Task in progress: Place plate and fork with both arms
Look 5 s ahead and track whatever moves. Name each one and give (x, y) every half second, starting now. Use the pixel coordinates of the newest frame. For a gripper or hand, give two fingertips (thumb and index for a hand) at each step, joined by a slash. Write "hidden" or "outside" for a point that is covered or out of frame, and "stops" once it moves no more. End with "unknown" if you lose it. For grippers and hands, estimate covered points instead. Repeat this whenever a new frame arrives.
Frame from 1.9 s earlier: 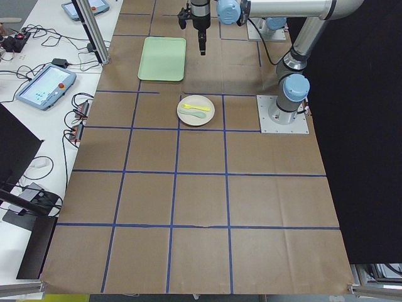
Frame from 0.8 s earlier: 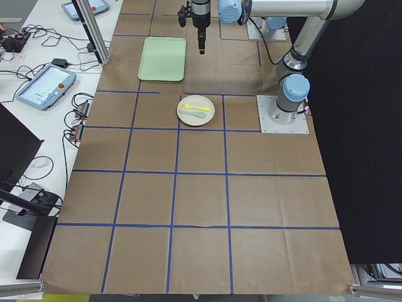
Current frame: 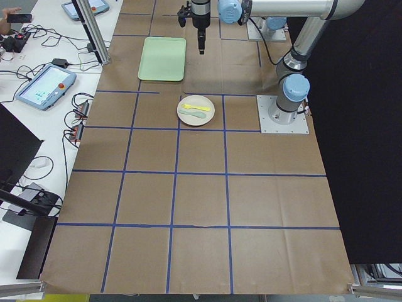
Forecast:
black smartphone: (19, 18) (29, 16) (31, 16) (34, 16) stops
human hand: (11, 17)/(21, 8) (17, 17)/(27, 11) (15, 25)/(19, 23) (13, 34)/(11, 35) (12, 36)/(8, 39) stops
robot's left gripper: (202, 54)/(202, 42) (201, 59)/(200, 46) (201, 68)/(200, 55) (203, 91)/(203, 76) (197, 114)/(199, 99) (193, 132)/(196, 117) (196, 134)/(198, 119) (196, 131)/(197, 116) (195, 132)/(195, 121) (196, 128)/(195, 123) (195, 125)/(195, 124)

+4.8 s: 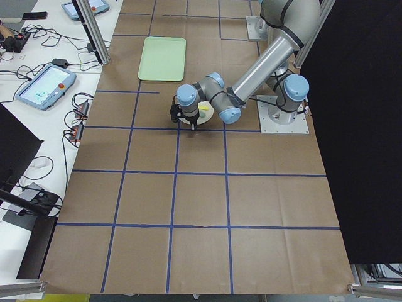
round cream plate: (195, 110) (193, 107) (186, 97) (174, 82) (162, 67) (159, 59) stops
yellow plastic fork: (195, 107) (192, 105) (187, 96) hidden hidden hidden hidden hidden hidden hidden (160, 55)
pale green spoon: (193, 113) (191, 111) hidden hidden hidden hidden hidden hidden hidden hidden (158, 59)
robot's left gripper: (195, 125)/(195, 125) (193, 123)/(193, 122) (186, 112)/(186, 111) (173, 94)/(173, 93) (160, 79)/(160, 79) (156, 70)/(156, 70) (159, 68)/(159, 68) (160, 69)/(160, 67) (162, 71)/(161, 59) (175, 61)/(176, 49) (198, 49)/(199, 37)

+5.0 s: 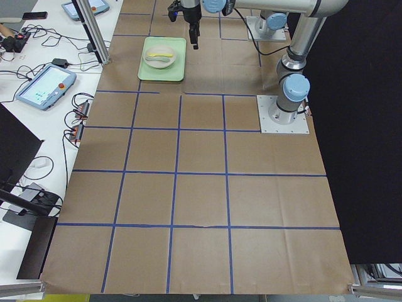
robot's left gripper: (196, 49)/(198, 37) (211, 51)/(212, 39) (210, 53)/(211, 41) (207, 55)/(208, 42) (205, 56)/(206, 44) (206, 58)/(208, 45) (206, 58)/(208, 45) (205, 59)/(207, 47) stops
robot's right gripper: outside (174, 0)/outside (163, 17)/(165, 8) (156, 32)/(158, 23) (157, 42)/(158, 37) (157, 48)/(158, 43) (158, 52)/(159, 47) (159, 55)/(160, 50) stops

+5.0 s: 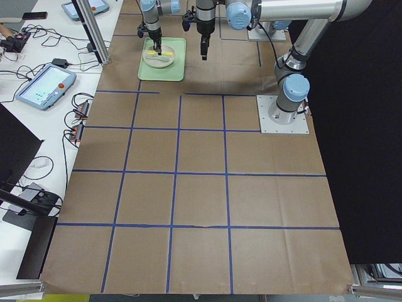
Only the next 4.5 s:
yellow plastic fork: (160, 53) (161, 47) (162, 42) stops
robot's right gripper: (159, 55)/(159, 53) (159, 50)/(159, 48) (162, 43)/(162, 41) (163, 38)/(163, 37) (163, 43)/(163, 41) (161, 42)/(162, 38) (164, 26)/(165, 17) (178, 9)/(179, 0) outside outside

